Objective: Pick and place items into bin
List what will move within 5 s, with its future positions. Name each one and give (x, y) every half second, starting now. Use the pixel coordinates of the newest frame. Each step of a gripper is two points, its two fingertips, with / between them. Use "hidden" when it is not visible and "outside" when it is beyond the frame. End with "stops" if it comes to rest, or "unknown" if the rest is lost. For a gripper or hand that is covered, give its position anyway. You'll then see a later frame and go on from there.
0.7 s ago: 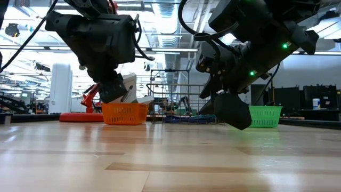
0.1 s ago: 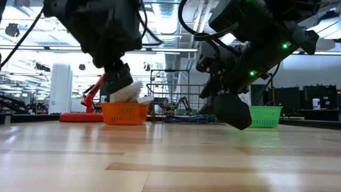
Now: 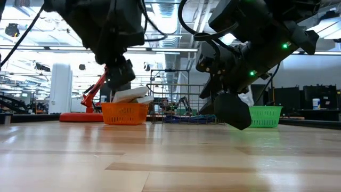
robot's left gripper: (128, 72)/(130, 79) (137, 43)/(140, 51) (136, 35)/(137, 44) (133, 48)/(133, 55) (169, 13)/(166, 9) (138, 16)/(137, 11) (109, 36)/(106, 31) (101, 44)/(99, 39) (102, 50)/(101, 47) (101, 57)/(101, 55) (95, 81)/(93, 80)
robot's right gripper: (201, 113)/(201, 98) (201, 113)/(200, 98) (183, 98)/(185, 86) (172, 40)/(172, 44) outside/(201, 8) outside (279, 2)/(264, 17) (289, 17)/(274, 31) (289, 34)/(273, 46) (296, 30)/(277, 43) (296, 30)/(277, 43)

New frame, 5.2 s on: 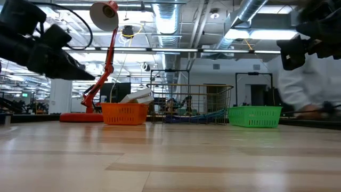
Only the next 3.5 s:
robot's left gripper: (94, 79)/(92, 79) (92, 48)/(90, 45) stops

